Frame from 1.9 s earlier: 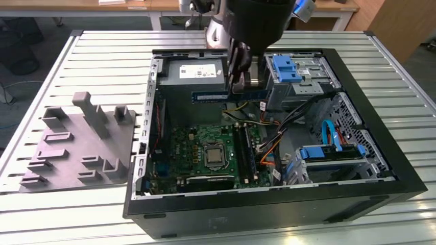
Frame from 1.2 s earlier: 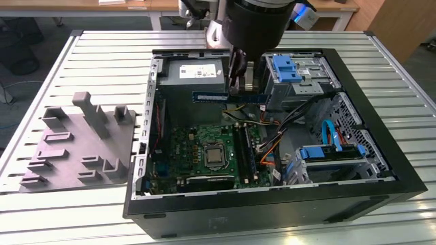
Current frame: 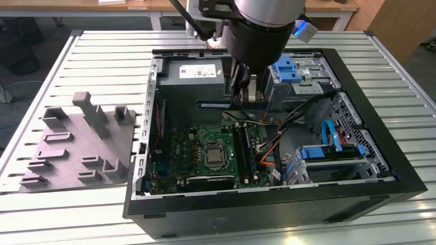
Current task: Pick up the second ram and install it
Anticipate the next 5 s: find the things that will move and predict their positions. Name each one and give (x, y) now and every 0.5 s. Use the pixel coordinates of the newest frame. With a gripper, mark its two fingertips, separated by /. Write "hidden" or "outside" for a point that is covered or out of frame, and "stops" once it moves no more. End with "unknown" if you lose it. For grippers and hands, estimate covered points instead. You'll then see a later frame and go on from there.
blue RAM stick: (232, 105) (233, 109) (234, 115) (234, 122) (234, 124) stops
gripper: (235, 107)/(236, 109) (236, 111)/(236, 112) (236, 118)/(237, 120) (236, 125)/(237, 127) (236, 128)/(236, 129) stops

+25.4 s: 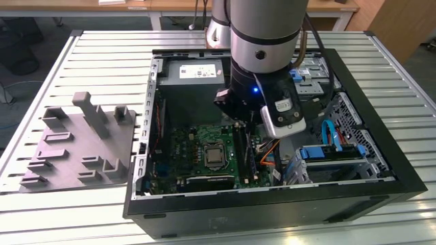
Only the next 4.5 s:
blue RAM stick: (250, 127) (249, 128) (248, 128) (247, 129) (246, 129) (246, 129) (245, 130) (245, 132) stops

